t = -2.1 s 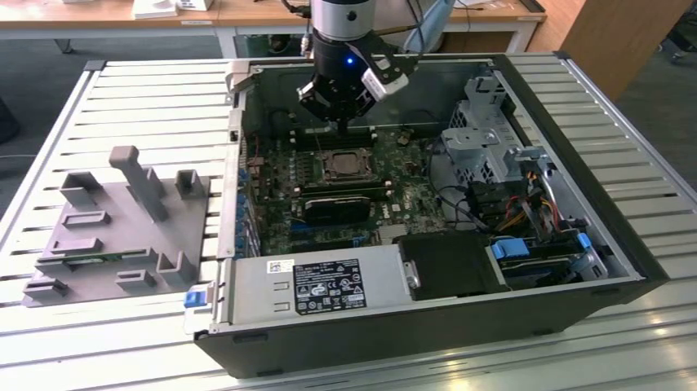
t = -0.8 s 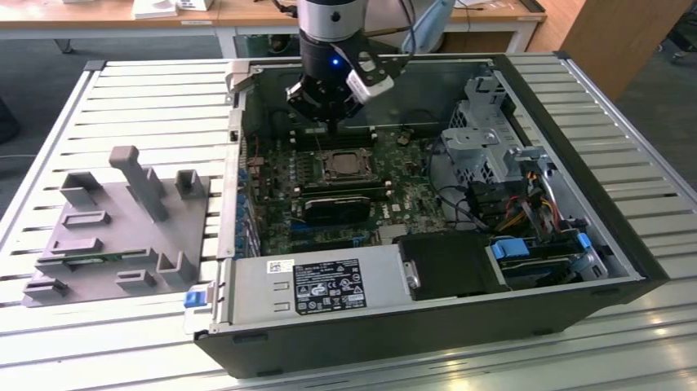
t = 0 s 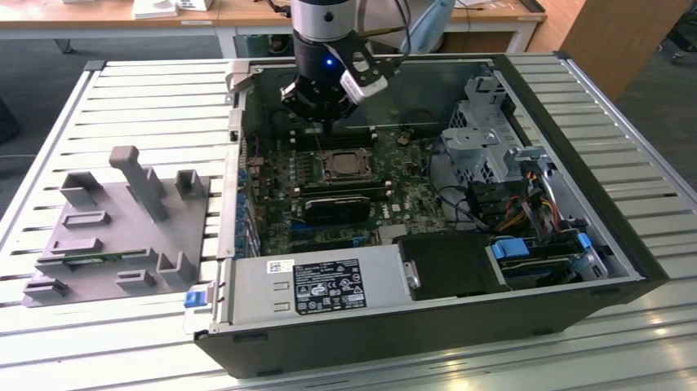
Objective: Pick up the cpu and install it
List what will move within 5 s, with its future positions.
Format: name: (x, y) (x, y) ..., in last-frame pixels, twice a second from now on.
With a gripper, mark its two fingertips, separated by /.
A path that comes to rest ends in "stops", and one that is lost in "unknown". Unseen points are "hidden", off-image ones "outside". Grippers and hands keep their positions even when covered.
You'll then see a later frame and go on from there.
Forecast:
gripper: (328, 147)/(328, 147) (325, 148)/(325, 148) (318, 149)/(318, 149) (314, 150)/(314, 150) (309, 150)/(309, 150) (308, 146)/(307, 146) stops

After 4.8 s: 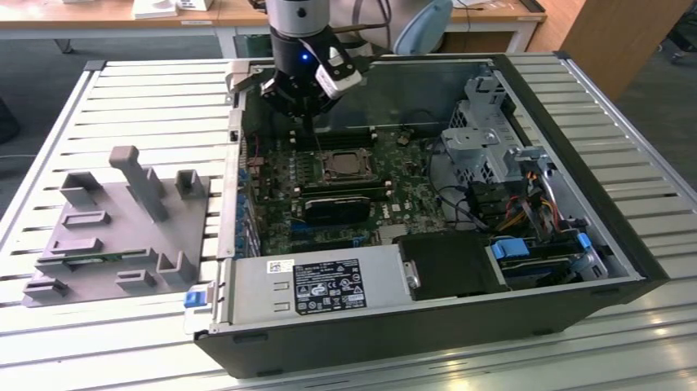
metal CPU socket lever: (318, 143) (320, 143) (322, 142) (325, 141) (330, 142) (335, 143) stops
gripper: (309, 142)/(309, 142) (313, 142)/(312, 142) (318, 142)/(317, 142) (321, 141)/(321, 142) (322, 141)/(322, 141) (322, 141)/(322, 141) stops

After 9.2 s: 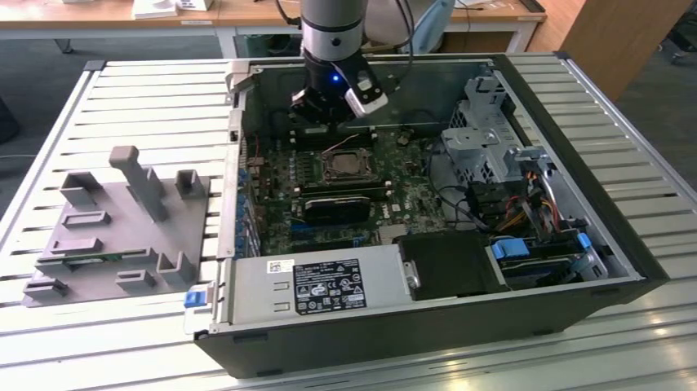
gripper: (332, 145)/(332, 145) (334, 145)/(333, 145) (334, 146)/(333, 146) (334, 146)/(334, 146) (335, 146)/(334, 146) (337, 146)/(337, 146) (342, 146)/(341, 146) (345, 146)/(344, 146) (347, 146)/(347, 146) stops

